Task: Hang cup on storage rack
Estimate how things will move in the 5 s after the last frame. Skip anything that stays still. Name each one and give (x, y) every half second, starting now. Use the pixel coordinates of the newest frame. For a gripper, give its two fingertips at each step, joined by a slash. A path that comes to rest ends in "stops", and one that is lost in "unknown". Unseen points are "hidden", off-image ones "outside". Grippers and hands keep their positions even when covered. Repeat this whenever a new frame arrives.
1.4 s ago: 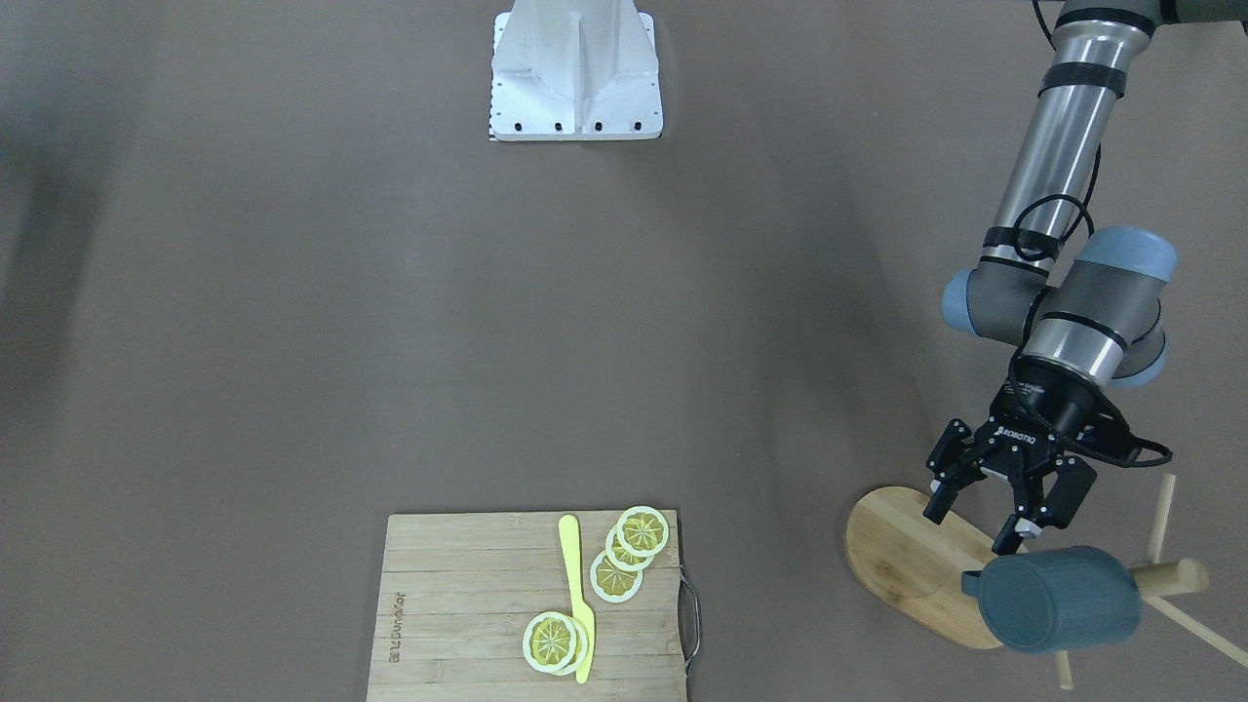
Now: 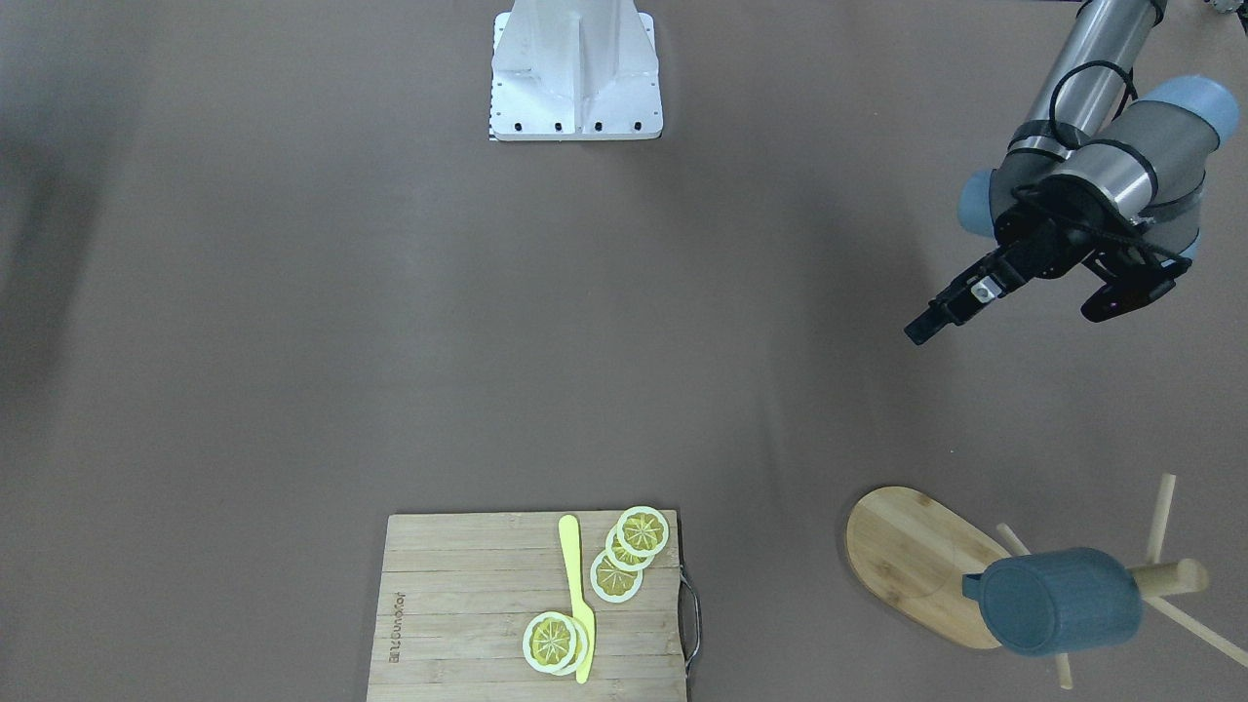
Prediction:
robot's left gripper: (913, 339)/(950, 318) (982, 323)/(966, 276) (1115, 333)/(1050, 278) outside/(1169, 327) outside outside outside outside/(1246, 202) outside/(1241, 193) stops

